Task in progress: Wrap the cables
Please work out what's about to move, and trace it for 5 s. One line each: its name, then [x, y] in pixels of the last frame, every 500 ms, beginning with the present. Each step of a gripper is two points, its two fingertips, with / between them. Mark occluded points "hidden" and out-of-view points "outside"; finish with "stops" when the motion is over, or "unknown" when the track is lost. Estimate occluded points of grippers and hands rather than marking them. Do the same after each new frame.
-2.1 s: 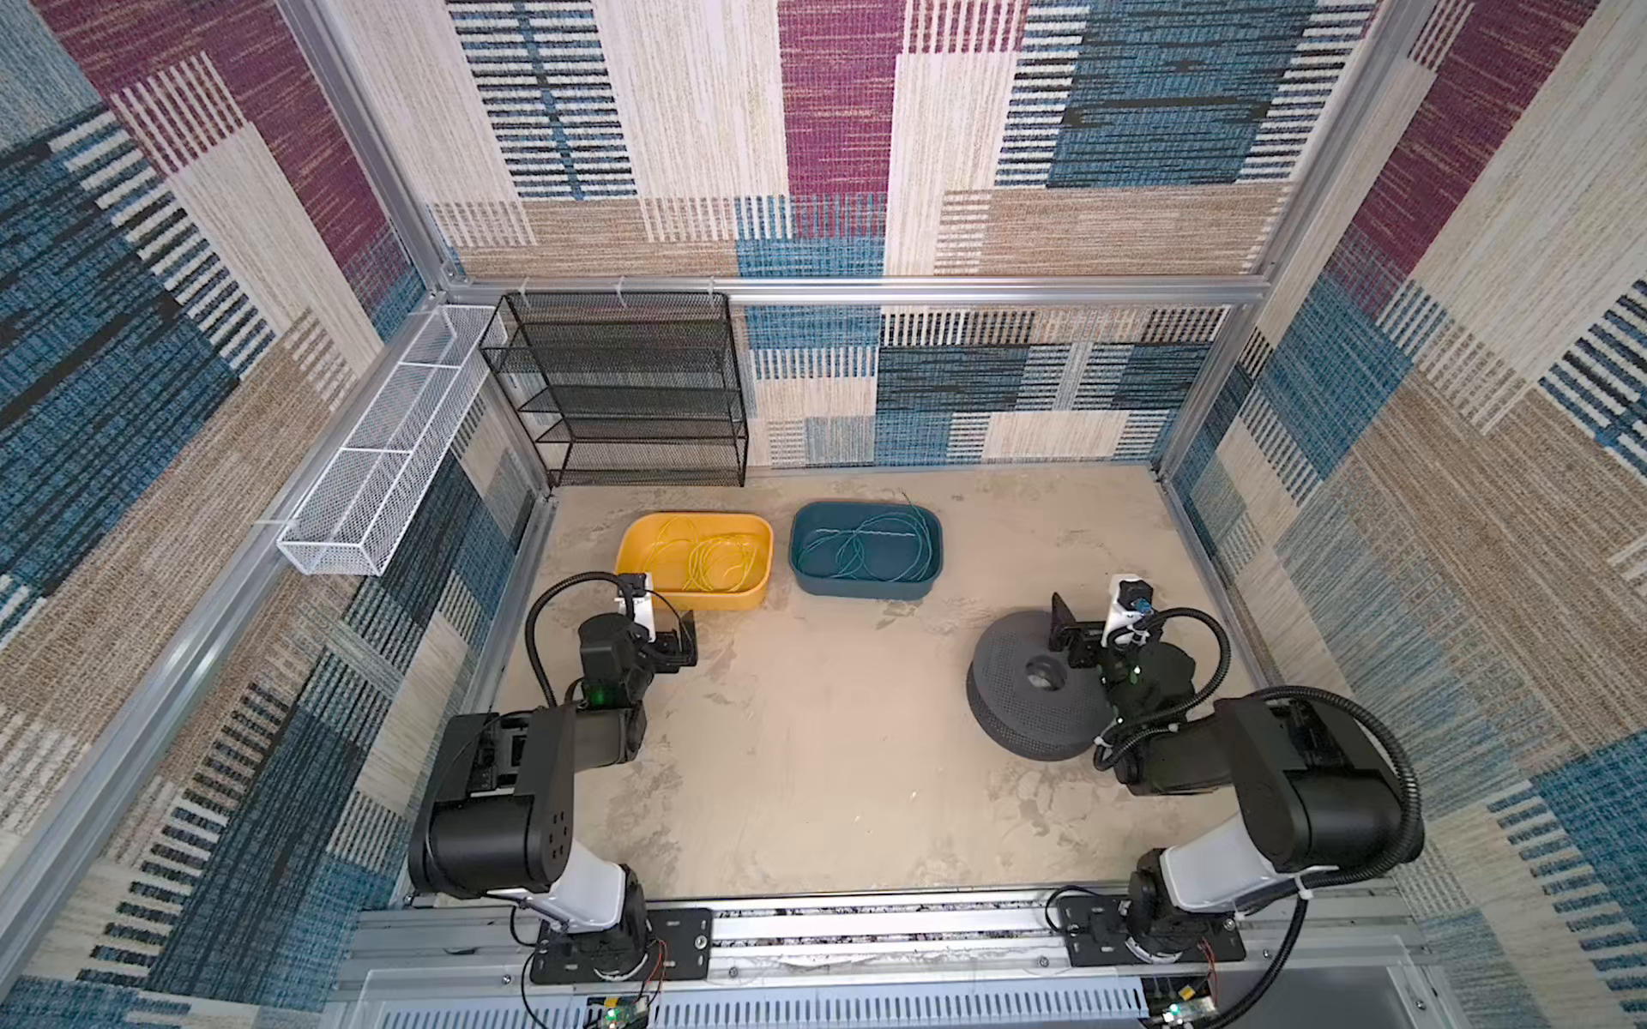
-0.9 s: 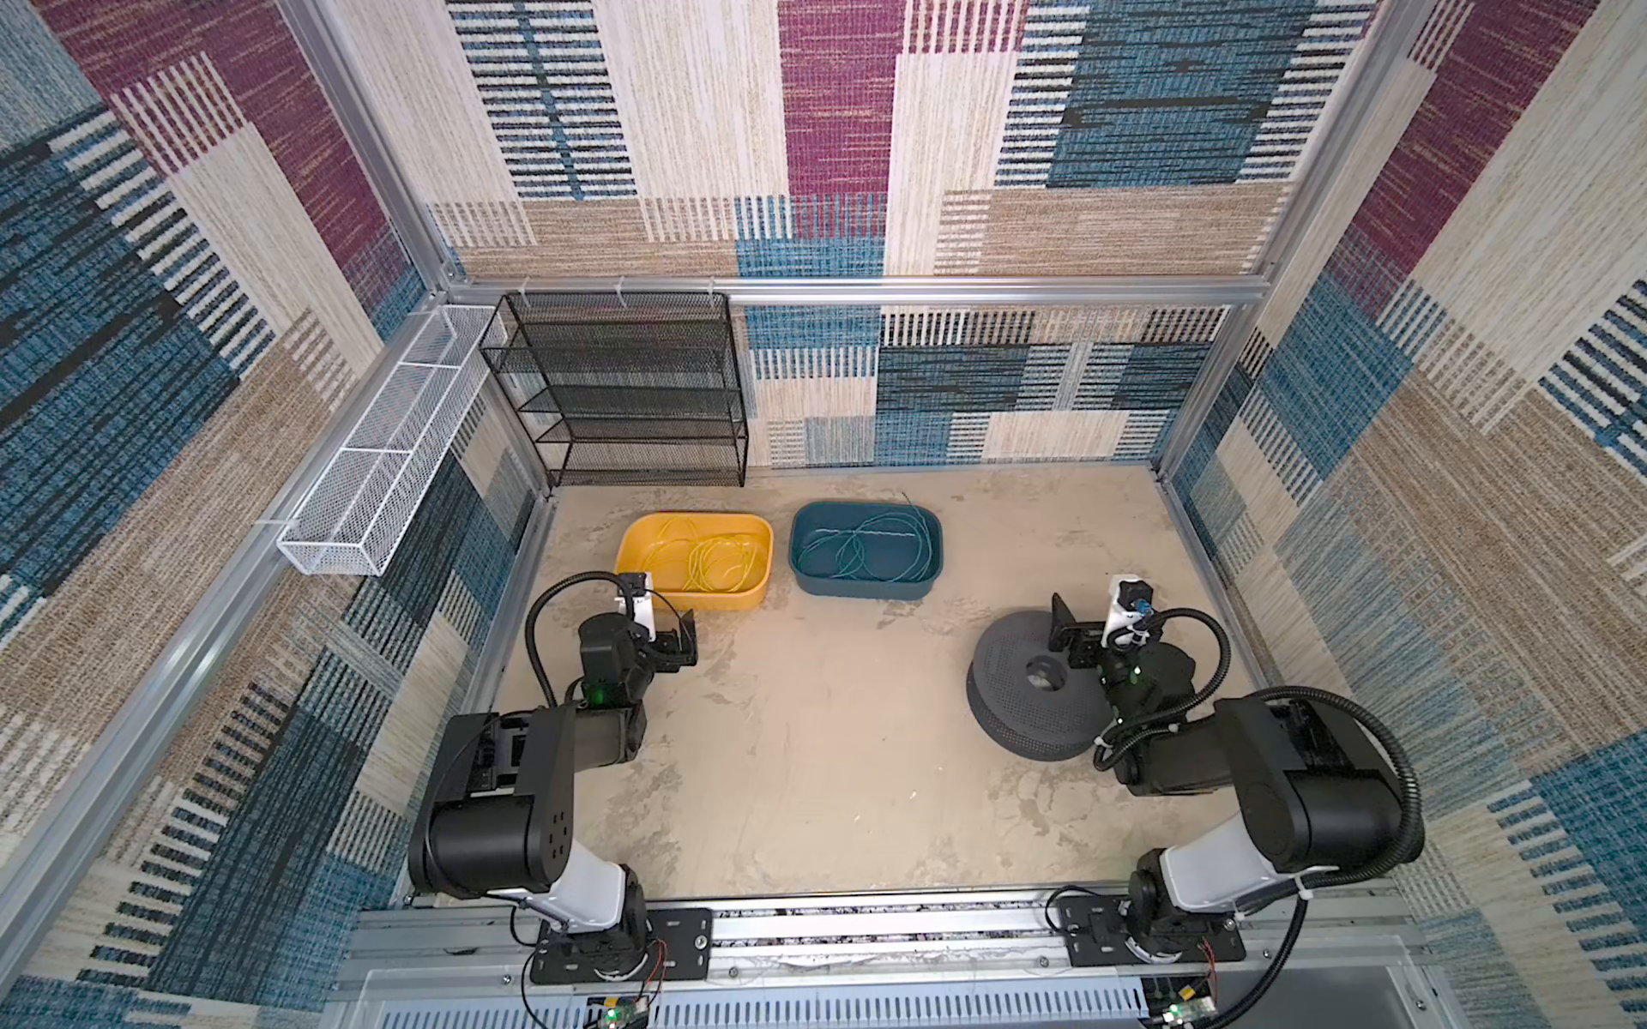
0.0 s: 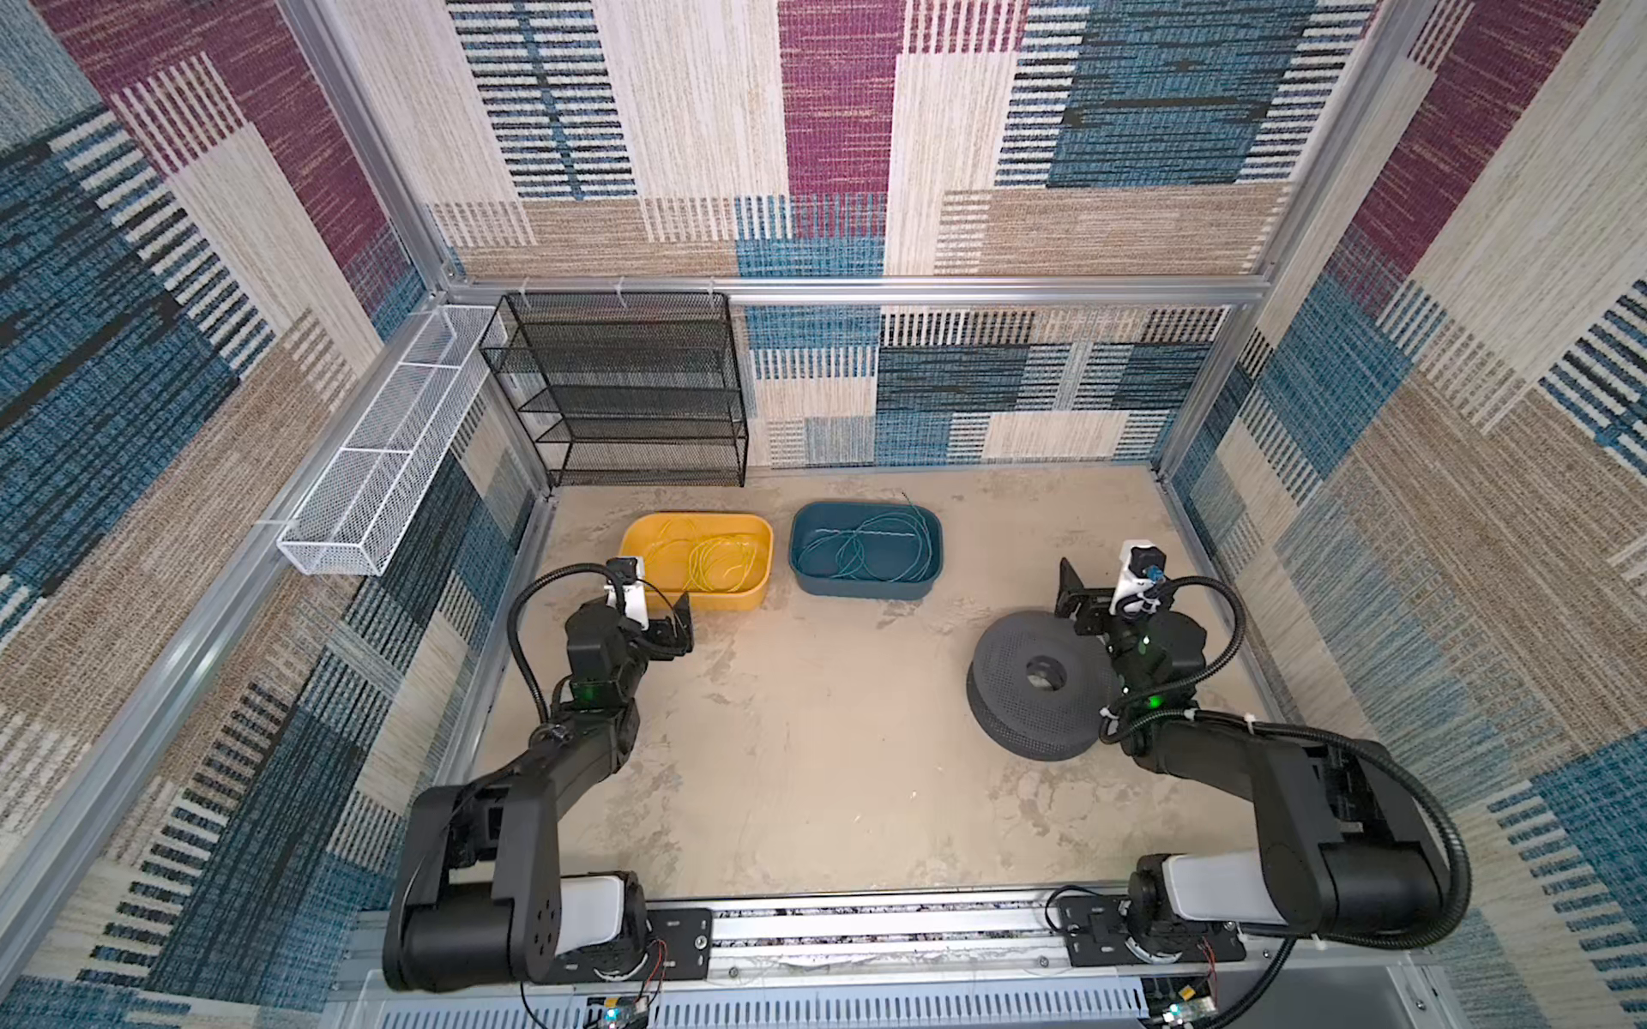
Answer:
dark grey spool: [1042, 684] [1042, 684] [1042, 684] [1042, 684] [1042, 684] [1042, 684] [1042, 684] [1042, 684] [1041, 686] [978, 691] [925, 704]
robot's left gripper: [621, 596]/[686, 598] [558, 571]/[617, 537] [704, 560]/[738, 548] [776, 534]/[804, 533] [767, 547]/[798, 548] [779, 546]/[812, 546] [797, 529]/[828, 528] [794, 517]/[829, 518] [770, 646]/[807, 645] [730, 679]/[768, 676] [699, 685]/[741, 678]
robot's right gripper: [1064, 562]/[1131, 561] [1069, 481]/[1127, 506] [1014, 558]/[1055, 573] [1018, 586]/[1059, 601] [1039, 615]/[1089, 637] [1037, 616]/[1087, 637] [1036, 620]/[1087, 642] [1053, 619]/[1107, 645] [989, 645]/[1043, 658] [935, 669]/[984, 675] [801, 702]/[847, 694]

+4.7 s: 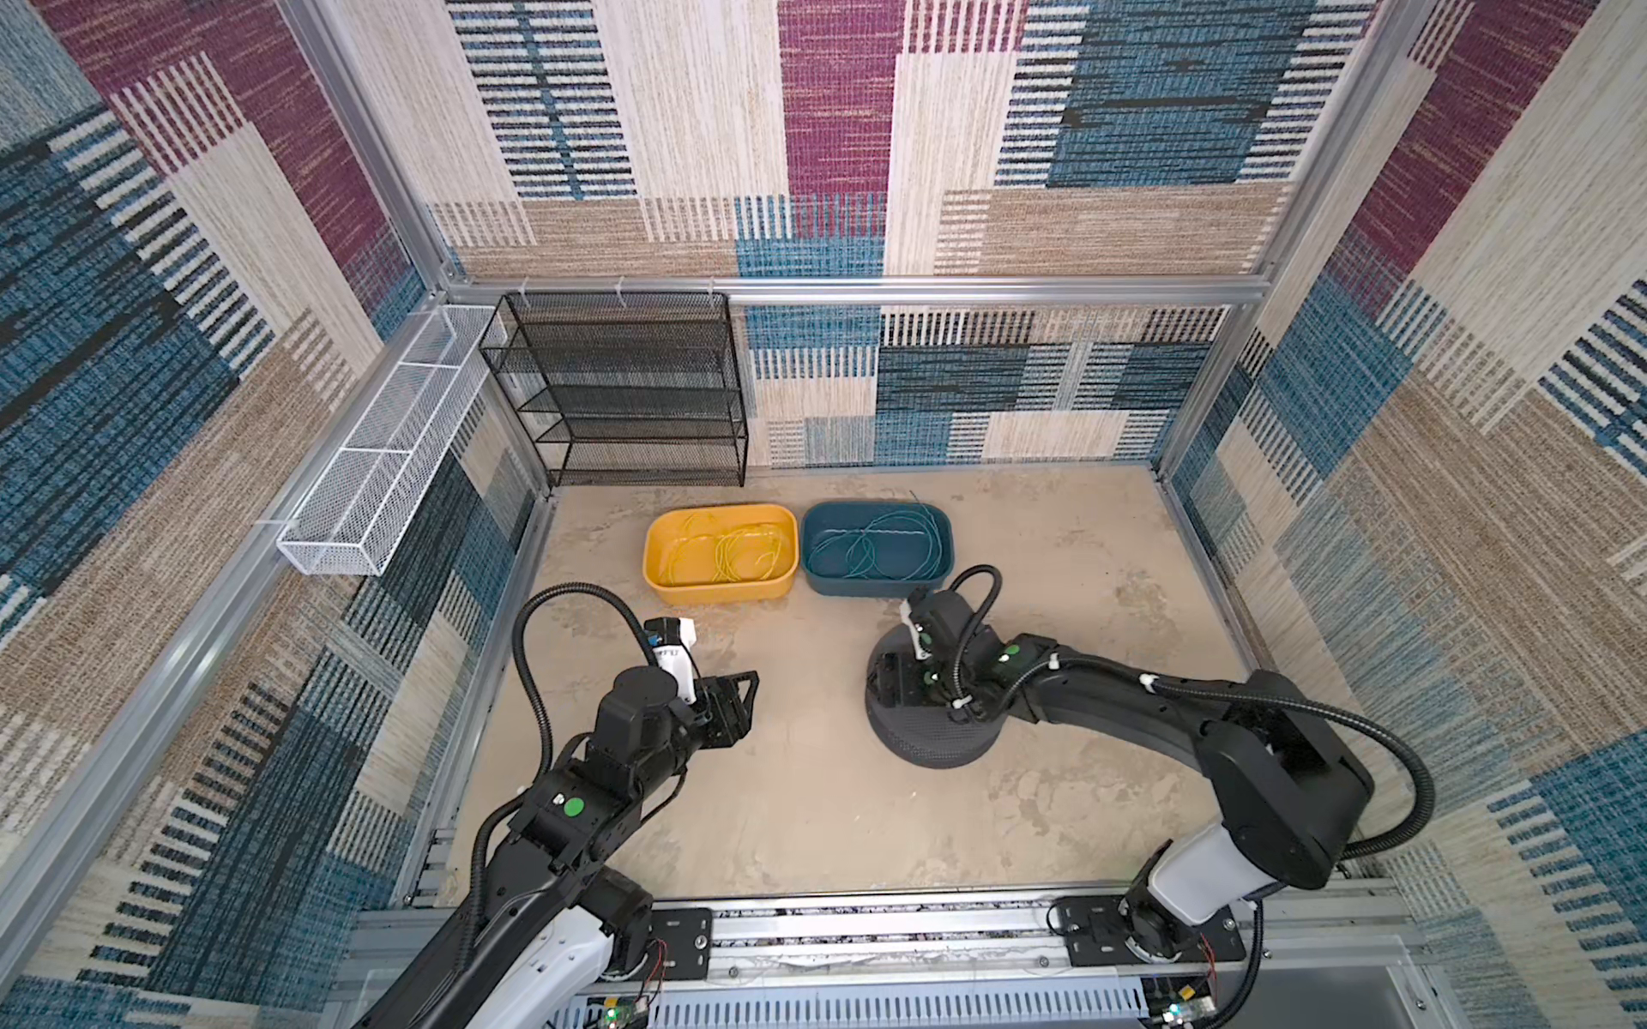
yellow cable: [731, 553] [731, 553] [731, 553] [731, 553] [731, 553] [731, 553] [731, 553] [739, 545] [762, 542] [796, 564] [812, 587]
dark grey spool: [937, 695] [917, 710] [896, 718] stops
robot's left gripper: [718, 681]/[757, 677] [702, 688]/[745, 680] [728, 658]/[771, 651] [703, 564]/[745, 553] [743, 532]/[771, 529] [754, 534]/[781, 534] [767, 548]/[779, 549] [764, 527]/[766, 527] [756, 506]/[759, 506] [777, 583]/[779, 583] [784, 612]/[786, 613]
robot's right gripper: [872, 684]/[919, 683] [803, 699]/[850, 692] [838, 717]/[887, 705] [827, 657]/[875, 639] [903, 638]/[954, 631] [909, 635]/[959, 631] [907, 636]/[957, 632] [907, 634]/[956, 631] [906, 626]/[954, 622] [905, 599]/[932, 596] [868, 591]/[893, 587]

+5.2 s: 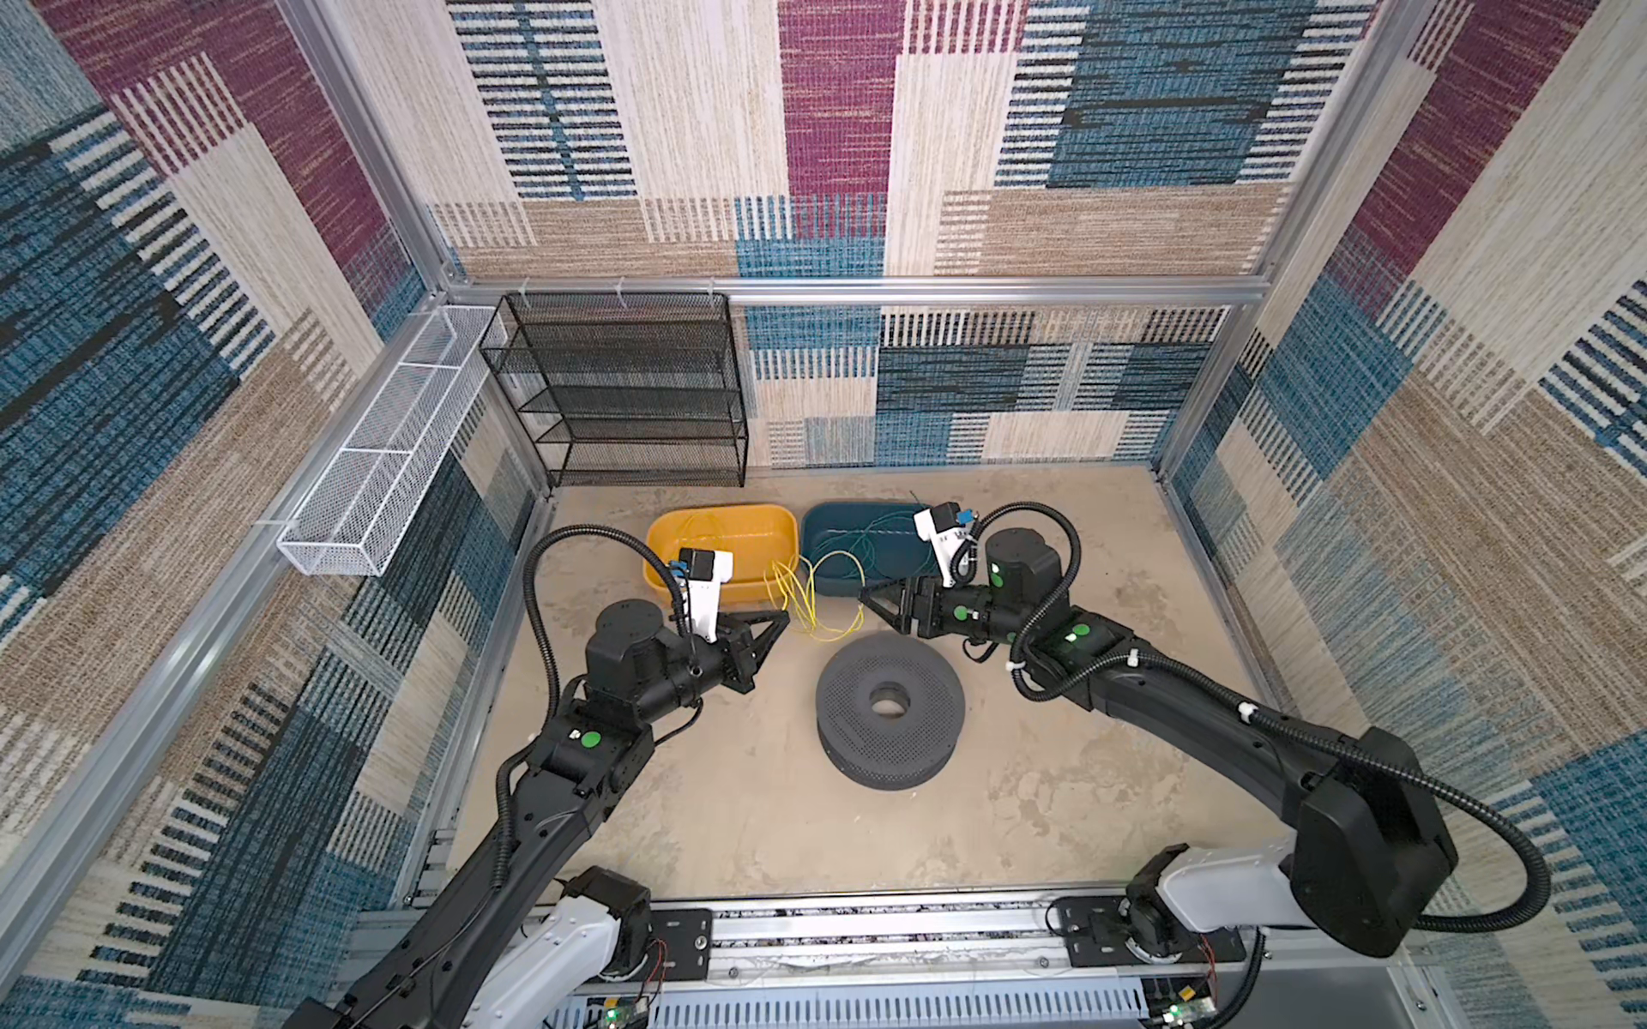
yellow cable: [813, 592] [821, 594] [854, 556] [932, 517] [960, 486] [930, 494] [897, 512] [864, 549] [845, 575] [846, 584] [843, 593]
robot's left gripper: [786, 616]/[787, 616] [789, 617]/[791, 617] [796, 630]/[798, 630] [804, 652]/[805, 653] [769, 658]/[770, 658] [652, 673]/[654, 672] [695, 639]/[711, 628] [710, 545]/[756, 540] [938, 518]/[972, 538] [979, 524]/[996, 534] [982, 532]/[984, 534]
robot's right gripper: [860, 593]/[883, 591] [857, 580]/[865, 579] [925, 516]/[926, 516] [1079, 424]/[1081, 424] [1163, 383]/[1165, 384] [1207, 385]/[1208, 386] [1091, 419]/[1093, 420] [1021, 445]/[1022, 446] [988, 472]/[989, 472] [986, 486]/[987, 486] [986, 485]/[987, 486]

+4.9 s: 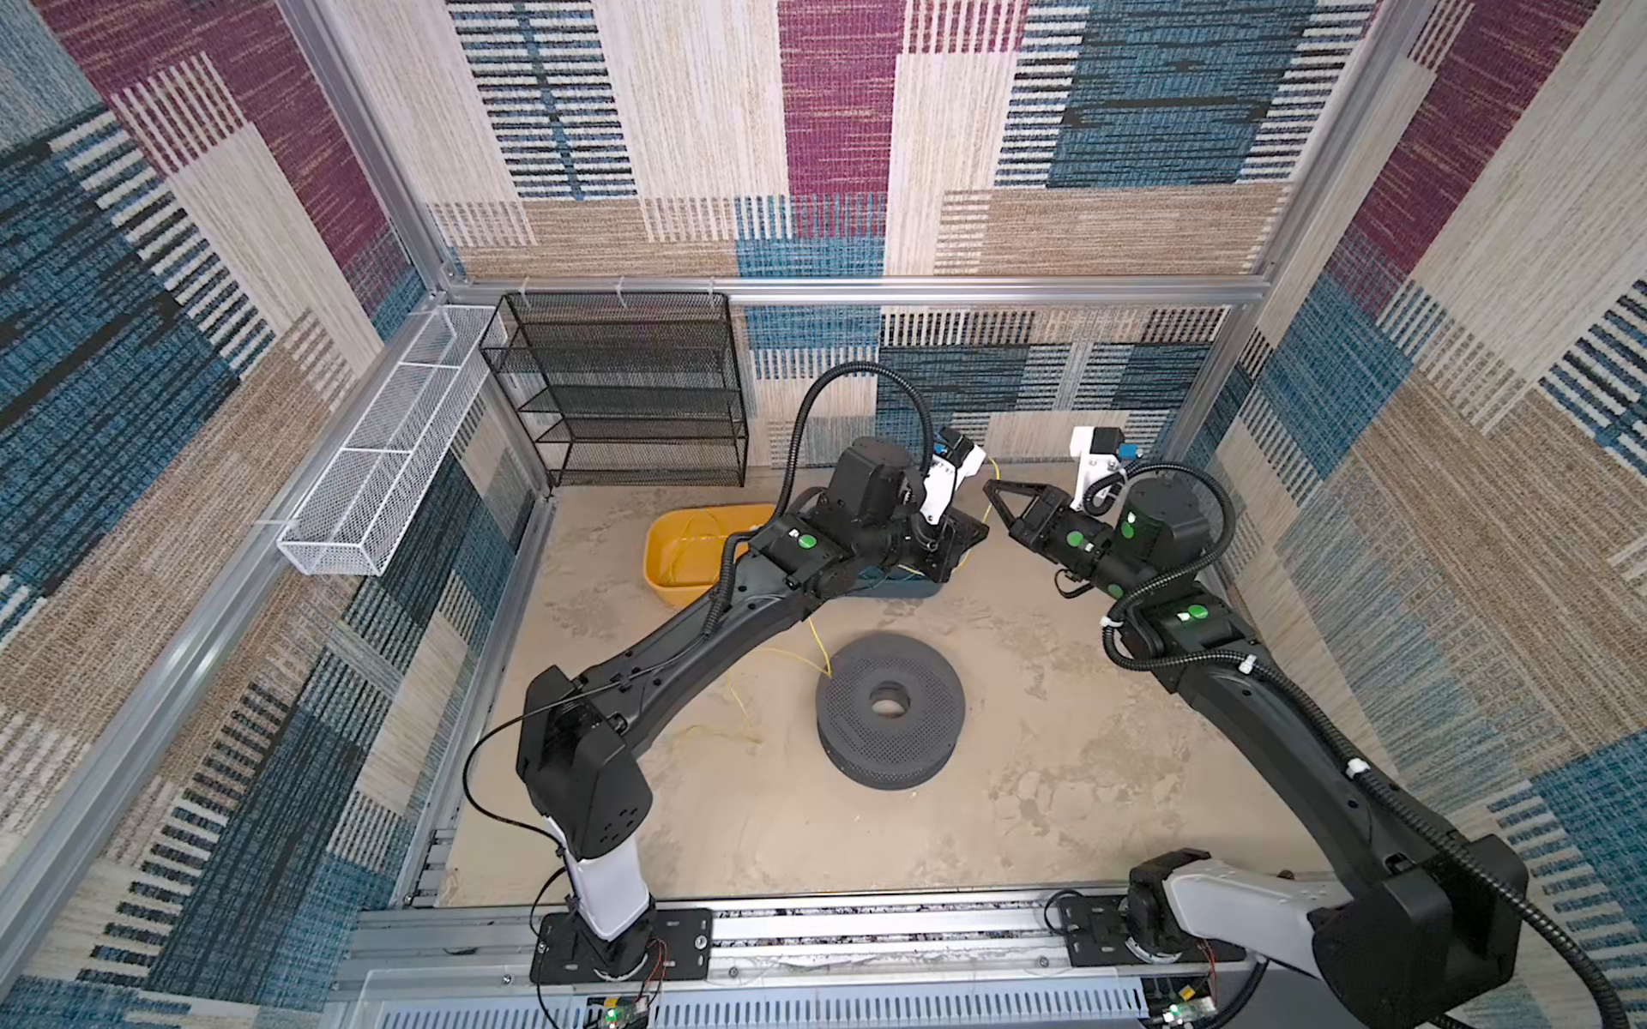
yellow cable: [847, 592] [831, 595] [818, 589] [816, 589] [814, 587] [813, 587] [812, 590] [808, 592] [776, 597] [761, 591] [780, 589]
robot's left gripper: [984, 531]/[986, 532] [950, 537]/[951, 538] [922, 526]/[923, 527] [917, 528]/[918, 529] [915, 524]/[916, 525] [915, 527]/[915, 527] [895, 541]/[896, 542] [843, 571]/[844, 571] [813, 575]/[815, 576] [814, 534]/[816, 535] [837, 542]/[839, 543]
robot's right gripper: [986, 485]/[988, 486] [1010, 478]/[1022, 482] [955, 555]/[970, 565] [951, 542]/[949, 568] [928, 523]/[916, 553] [919, 531]/[919, 532] [953, 490]/[954, 490] [1013, 497]/[1015, 497] [1019, 499]/[1045, 493] [984, 513]/[1037, 506] [965, 498]/[975, 535]

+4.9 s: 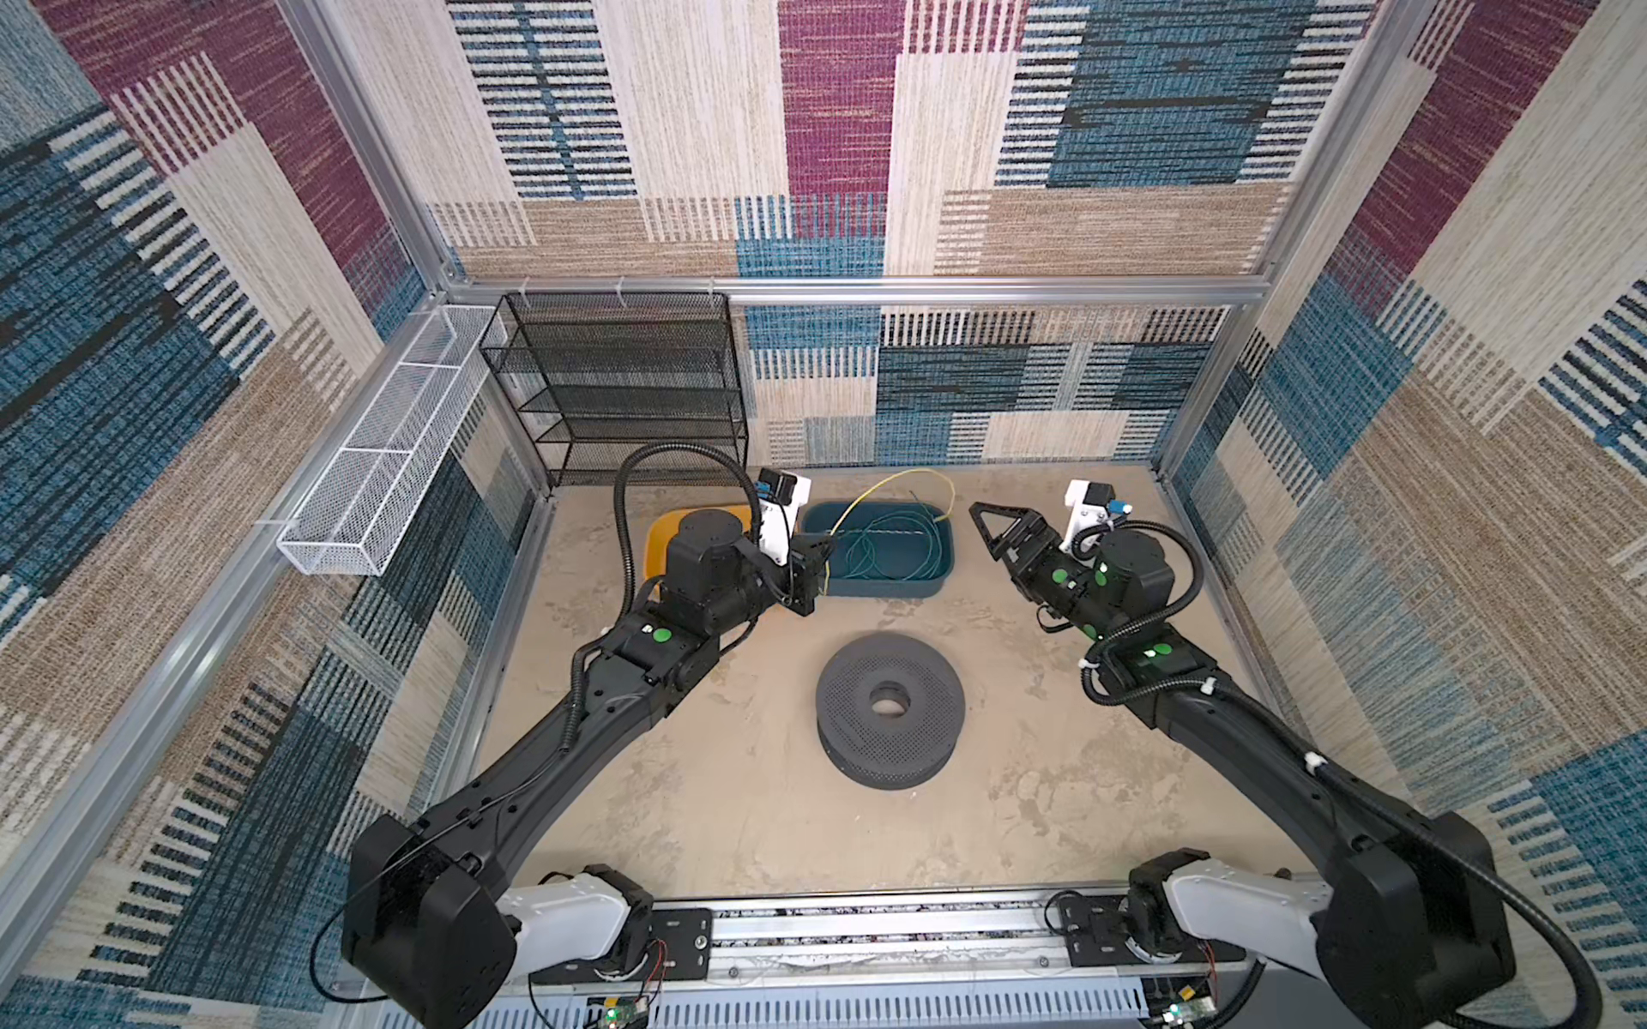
yellow cable: [780, 587] [782, 597] [778, 604] [802, 598] [818, 592] [785, 601] [774, 603] [785, 604] stops
robot's left gripper: [835, 540]/[836, 541] [841, 549]/[843, 550] [838, 567]/[839, 568] [801, 523]/[850, 559] [902, 544]/[905, 547] [876, 558]/[878, 559] [881, 551]/[883, 552] [890, 558]/[892, 560] stops
robot's right gripper: [974, 508]/[996, 538] [944, 455]/[930, 497] [931, 452]/[930, 454] [930, 457]/[930, 458] [895, 484]/[896, 484] [937, 492]/[959, 506] [982, 485]/[986, 495] [936, 474]/[948, 471] [938, 470]/[949, 467] [932, 475]/[939, 473] [928, 471]/[935, 468]

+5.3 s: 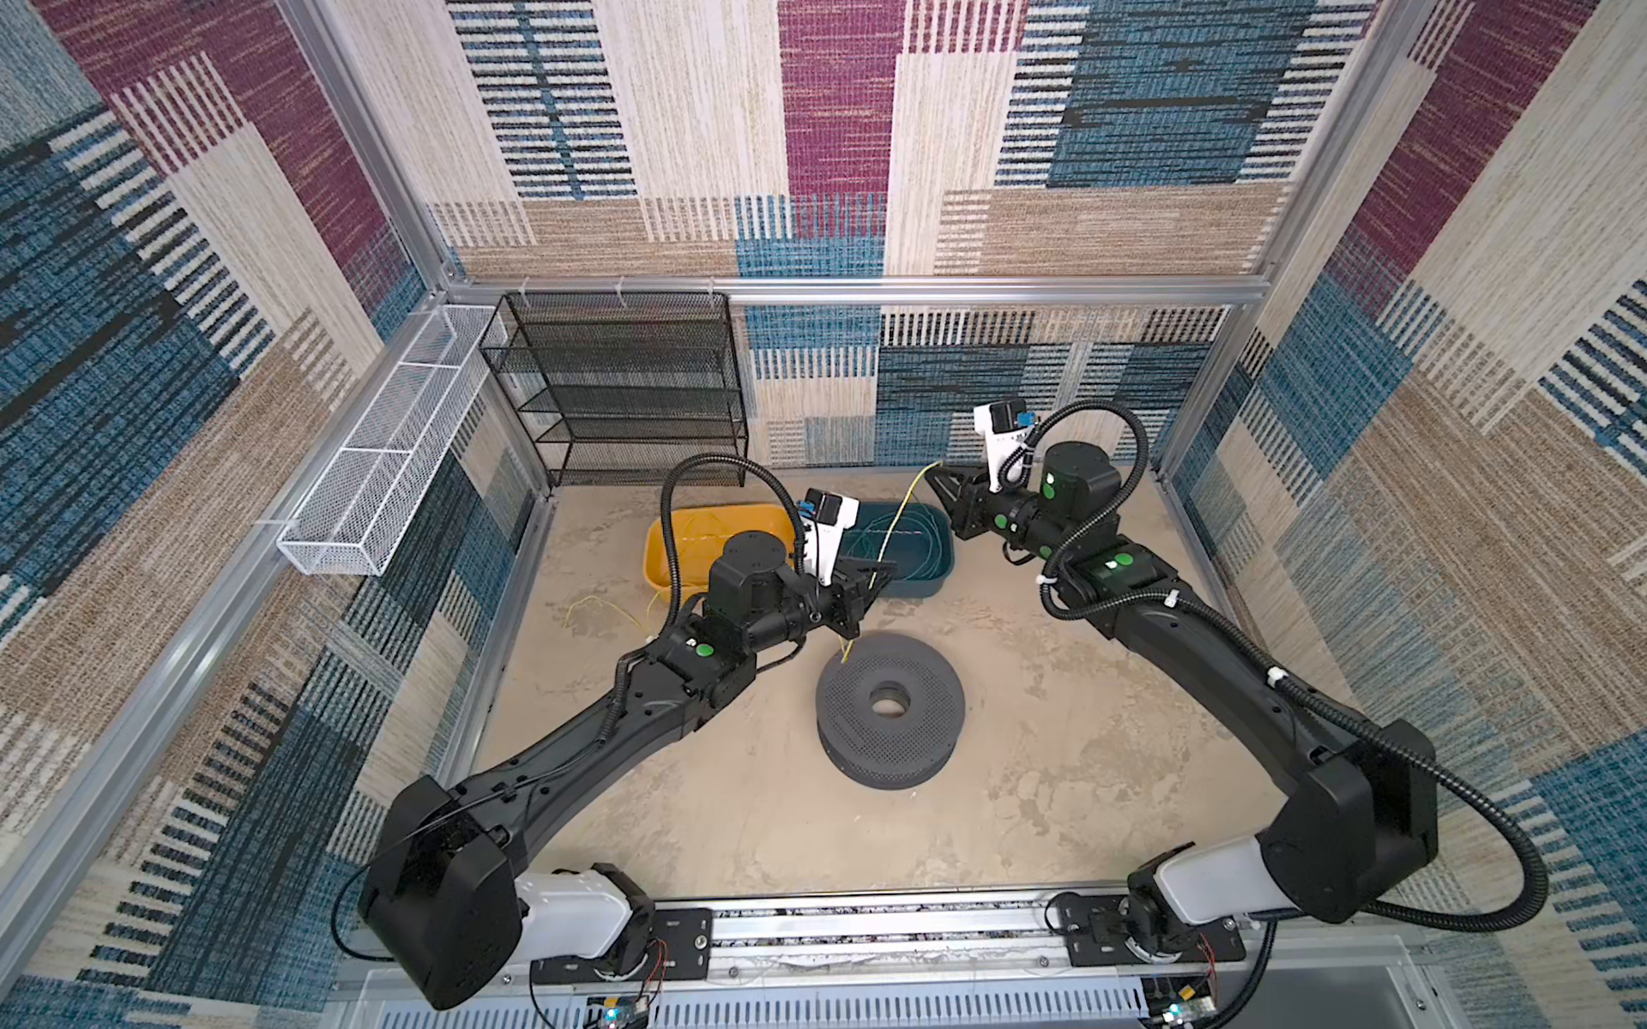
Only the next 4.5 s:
yellow cable: [793, 605] [785, 605] [765, 604] [745, 603] [726, 604] [728, 598] [778, 590] [814, 595] [819, 598] [824, 584]
robot's left gripper: [895, 569]/[897, 569] [888, 565]/[890, 565] [836, 561]/[838, 562] [822, 572]/[824, 573] [813, 574]/[815, 575] [796, 568]/[798, 569] [868, 552]/[869, 553] [907, 544]/[909, 545] [909, 549]/[910, 550] [768, 529]/[824, 547]
robot's right gripper: [926, 471]/[935, 469] [942, 474]/[944, 474] [953, 508]/[955, 507] [958, 515]/[960, 513] [959, 520]/[960, 518] [977, 484]/[1036, 461] [942, 504]/[966, 519] [917, 512]/[921, 523] [914, 509]/[914, 510] [940, 502]/[940, 503]

